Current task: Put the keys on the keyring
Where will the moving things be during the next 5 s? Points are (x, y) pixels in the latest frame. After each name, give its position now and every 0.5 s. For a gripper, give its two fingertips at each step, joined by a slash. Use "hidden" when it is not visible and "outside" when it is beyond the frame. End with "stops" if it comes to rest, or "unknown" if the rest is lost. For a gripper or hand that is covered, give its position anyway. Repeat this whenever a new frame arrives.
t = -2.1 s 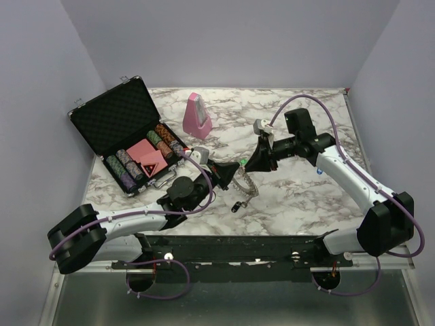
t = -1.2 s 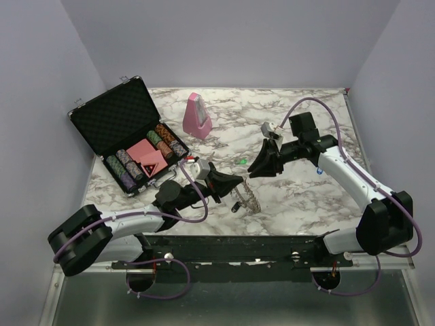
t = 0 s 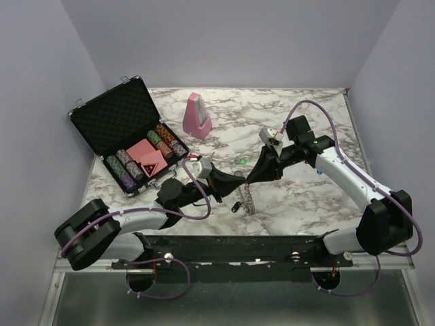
robot's left gripper: (246, 178)/(246, 178) (246, 178)/(246, 178) (245, 177)/(245, 177) (245, 177)/(245, 177) (244, 175)/(245, 178) (231, 163)/(240, 182) (246, 169)/(249, 180) (252, 180)/(253, 183) stops

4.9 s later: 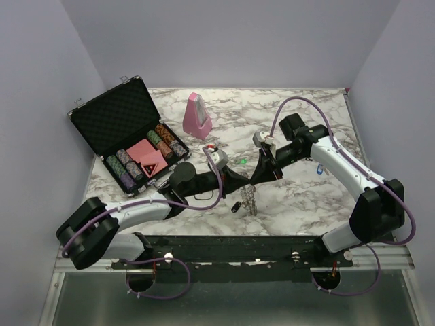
robot's left gripper: (250, 180)/(250, 180) (249, 180)/(249, 180) (239, 168)/(245, 183) (245, 165)/(248, 180) (250, 176)/(251, 186) (252, 182)/(252, 182) (248, 187)/(248, 187) (247, 182)/(247, 182) (246, 177)/(246, 177) stops

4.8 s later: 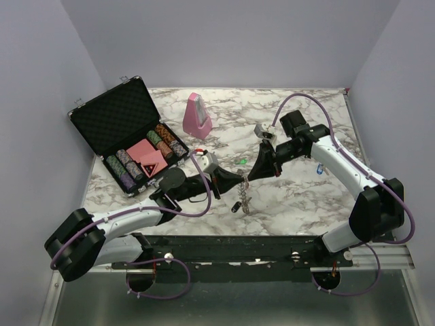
large metal keyring with small rings: (243, 192) (241, 191) (239, 190) (239, 189) (242, 192) (246, 192) (246, 192) (246, 192) (249, 192) (251, 194) (252, 194)
key with red tag: (247, 184) (247, 184) (246, 184) (245, 182) (248, 183) (251, 185) (252, 187) (253, 187) (255, 187) stops
robot's left gripper: (244, 177)/(244, 177) (244, 174)/(244, 174) (245, 169)/(245, 169) (243, 172)/(243, 172) (247, 173)/(247, 173) (249, 174)/(249, 174) (249, 174)/(249, 174) (237, 163)/(244, 180) (241, 163)/(247, 178) (250, 171)/(253, 181) (254, 176)/(256, 181)

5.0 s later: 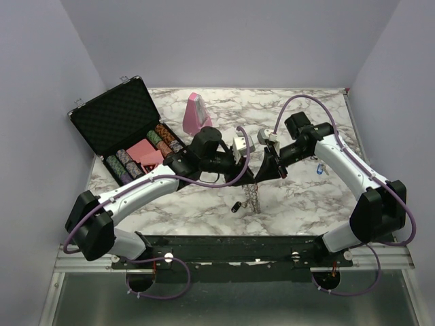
key with red tag: (256, 187) (257, 187) (257, 188) (251, 189) (250, 187) (249, 182) (249, 179) (248, 177) stops
robot's left gripper: (254, 176)/(256, 181) (255, 180)/(255, 182) (255, 180)/(255, 180) (246, 185)/(246, 185) (247, 181)/(247, 181) (246, 176)/(246, 176) (245, 173)/(245, 173) (245, 171)/(245, 171) stops
robot's right gripper: (255, 180)/(255, 180) (255, 180)/(255, 180) (256, 181)/(256, 181) (255, 184)/(252, 177) (252, 177)/(249, 171) (253, 172)/(251, 167) (252, 174)/(249, 170) (250, 172)/(250, 172) (250, 174)/(250, 174) stops

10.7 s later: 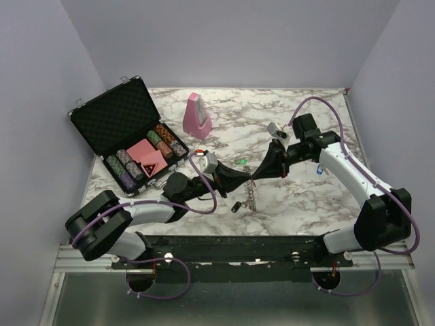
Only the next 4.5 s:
large metal keyring with small rings: (249, 190) (250, 192) (254, 190) (254, 190) (257, 193) (258, 192) (249, 196) (247, 196) (250, 193) (245, 192)
robot's left gripper: (252, 174)/(252, 174) (241, 164)/(247, 178) (244, 168)/(248, 183) (257, 177)/(258, 185) (257, 176)/(258, 182) (260, 178)/(260, 178) (251, 185)/(251, 185) (252, 177)/(252, 177) stops
robot's right gripper: (253, 177)/(253, 177) (255, 177)/(255, 177) (260, 176)/(260, 176) (261, 177)/(261, 177) (261, 177)/(261, 177) (261, 178)/(261, 178) (259, 181)/(258, 175) (258, 184)/(254, 176) (257, 186)/(254, 178) (256, 187)/(252, 179)

